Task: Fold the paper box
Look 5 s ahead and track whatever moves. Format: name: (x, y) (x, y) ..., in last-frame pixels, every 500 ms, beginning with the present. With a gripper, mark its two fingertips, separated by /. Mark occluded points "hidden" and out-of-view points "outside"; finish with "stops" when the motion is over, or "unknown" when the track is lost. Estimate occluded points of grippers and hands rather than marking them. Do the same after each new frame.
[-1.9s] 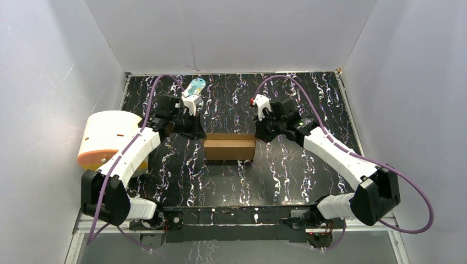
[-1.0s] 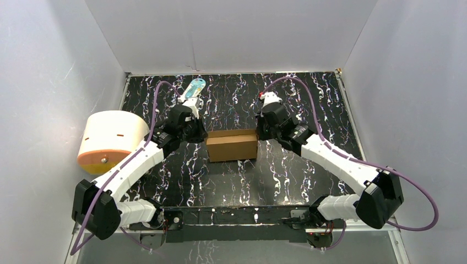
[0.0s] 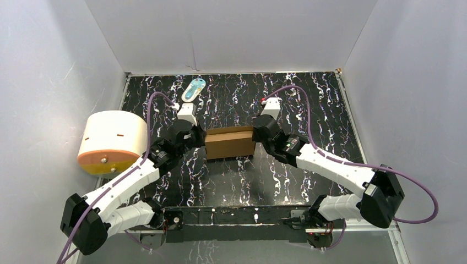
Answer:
robot's left gripper: (205, 133)/(206, 133) (206, 136)/(207, 136) (207, 137)/(208, 137) (207, 138)/(208, 138) (207, 139)/(209, 140) (208, 141)/(209, 142) (203, 146)/(211, 147) (198, 149)/(216, 150) (191, 143)/(208, 138) (199, 147)/(212, 141) (203, 152)/(211, 147)
robot's right gripper: (255, 128)/(255, 128) (256, 131)/(256, 131) (257, 133)/(257, 133) (258, 135)/(258, 135) (258, 136)/(258, 136) (258, 137)/(258, 137) (257, 141)/(258, 141) (249, 137)/(260, 134) (248, 131)/(261, 130) (249, 135)/(259, 134) (249, 136)/(257, 136)

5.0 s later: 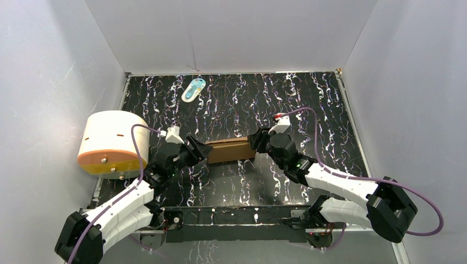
robot's left gripper: (203, 152)/(212, 146) (202, 150)/(211, 142) (204, 150)/(208, 144) (202, 150)/(205, 147) (202, 149)/(204, 146) (202, 148)/(204, 146) (202, 149)/(204, 146) (202, 148)/(204, 145) (200, 148)/(204, 144) (189, 131)/(205, 127) (209, 127)/(225, 140)
robot's right gripper: (249, 136)/(257, 136) (248, 136)/(256, 136) (247, 136)/(255, 136) (247, 139)/(256, 138) (249, 140)/(257, 139) (252, 144)/(256, 143) (253, 145)/(255, 144) (252, 143)/(255, 142) (252, 143)/(255, 142) (253, 140)/(262, 135) (276, 139)/(294, 130)

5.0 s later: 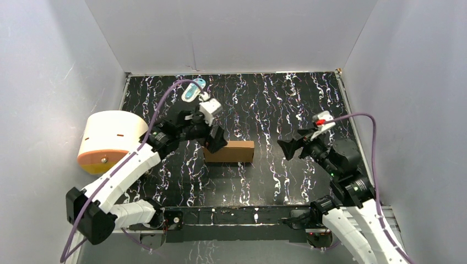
brown cardboard box: (229, 152) (229, 151) (230, 150) (241, 142) stops
robot's left gripper: (212, 128)/(227, 142) (224, 136)/(232, 155) (230, 146)/(232, 153) (239, 133)/(241, 140) (243, 138)/(244, 147) (244, 143)/(247, 163) (242, 145)/(251, 165) (188, 125)/(210, 128) (157, 128)/(179, 128) (153, 134)/(175, 136) (154, 132)/(177, 134)
robot's right gripper: (278, 139)/(297, 130) (288, 143)/(308, 136) (290, 144)/(311, 136) (293, 143)/(315, 136) (294, 143)/(316, 136) (295, 143)/(318, 137) (298, 142)/(320, 137) (300, 141)/(323, 137) (306, 140)/(329, 139) stops

